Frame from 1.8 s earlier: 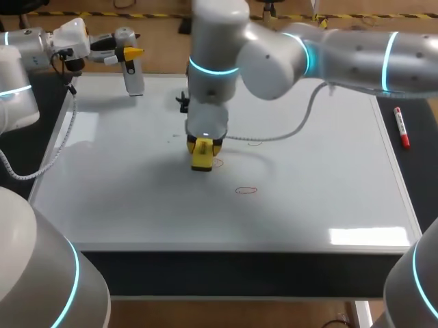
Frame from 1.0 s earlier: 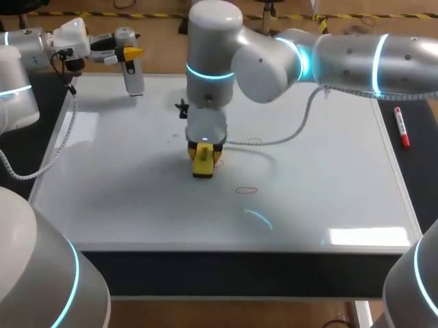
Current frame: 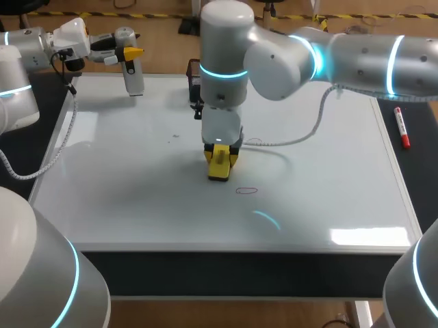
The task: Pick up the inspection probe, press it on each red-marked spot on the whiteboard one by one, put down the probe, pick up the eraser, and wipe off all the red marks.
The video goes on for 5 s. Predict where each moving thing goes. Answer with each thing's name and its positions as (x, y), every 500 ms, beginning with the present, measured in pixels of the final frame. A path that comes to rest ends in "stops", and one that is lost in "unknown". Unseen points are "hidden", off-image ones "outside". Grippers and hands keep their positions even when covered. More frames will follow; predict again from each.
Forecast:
grey inspection probe: (131, 63) (131, 63) (131, 63) (131, 63) (131, 63) (131, 63) (131, 63) (132, 64) (140, 72) (165, 86) (204, 100)
yellow whiteboard eraser: (220, 163) (224, 148) (228, 133) (247, 115) (280, 89) (305, 68) (312, 62) stops
robot's left gripper: (136, 42) (136, 42) (136, 42) (136, 42) (136, 42) (136, 42) (136, 42) (136, 42) (145, 52) (169, 66) (213, 81)
robot's right gripper: (222, 161) (228, 162) (229, 132) (245, 114) (285, 88) (309, 68) (315, 61) stops

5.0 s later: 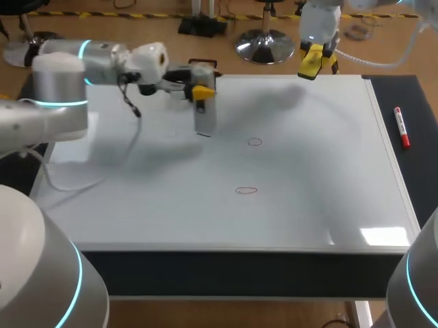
grey inspection probe: (204, 100) (222, 104) (240, 108) (257, 112) (258, 112) (258, 111) (257, 110) (241, 102) (222, 94) (188, 87) (162, 81)
robot's left gripper: (213, 81) (250, 84) (264, 92) (271, 96) (270, 96) (270, 95) (269, 93) (264, 83) (232, 76) (196, 68) (170, 61)

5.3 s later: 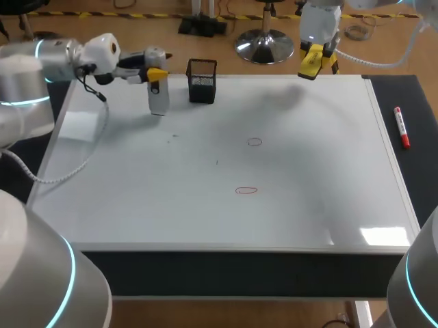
yellow whiteboard eraser: (312, 62) (312, 62) (306, 61) (284, 82) (264, 102) (251, 122) (247, 132) (249, 135) (252, 138) (261, 138) (271, 137)
robot's right gripper: (315, 61) (315, 61) (310, 61) (284, 74) (264, 97) (247, 124) (244, 129) (243, 133) (252, 137) (265, 138) (272, 136)

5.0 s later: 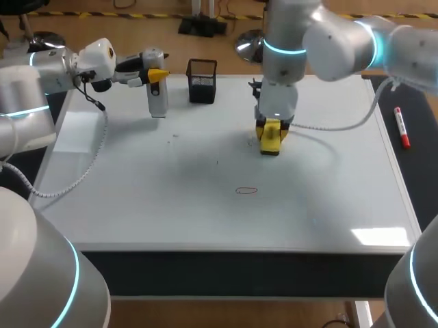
yellow whiteboard eraser: (271, 137) (259, 121) (241, 125) (239, 135) (246, 141) (260, 142) (267, 130) (273, 118) (291, 101) (307, 86) (312, 81)
robot's right gripper: (272, 136) (262, 116) (238, 123) (237, 133) (247, 141) (261, 142) (269, 138) (273, 117) (291, 99) (311, 85) (315, 78)

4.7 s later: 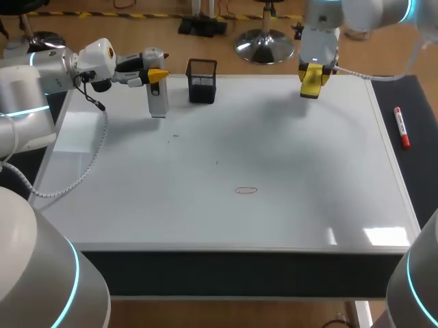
grey inspection probe: (156, 83) (156, 83) (162, 87) (186, 105) (221, 137) (244, 152) (248, 155) (248, 157) (248, 159) (229, 143) (206, 122)
robot's left gripper: (163, 62) (163, 62) (166, 62) (191, 82) (230, 117) (259, 133) (264, 142) (260, 142) (260, 142) (252, 125) (220, 101)

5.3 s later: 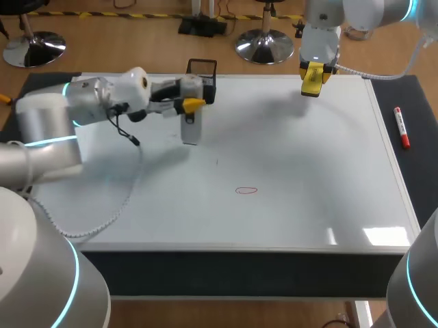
grey inspection probe: (192, 110) (175, 101) (171, 97) stops
yellow whiteboard eraser: (313, 79) (313, 79) (313, 79) (309, 81) (292, 90) (266, 124) (244, 161) (239, 176) (236, 183) (237, 187) (246, 189)
robot's left gripper: (200, 90) (182, 79) (178, 75) stops
robot's right gripper: (315, 78) (315, 78) (315, 78) (315, 78) (294, 86) (268, 118) (244, 154) (239, 173) (235, 179) (235, 185) (245, 186)

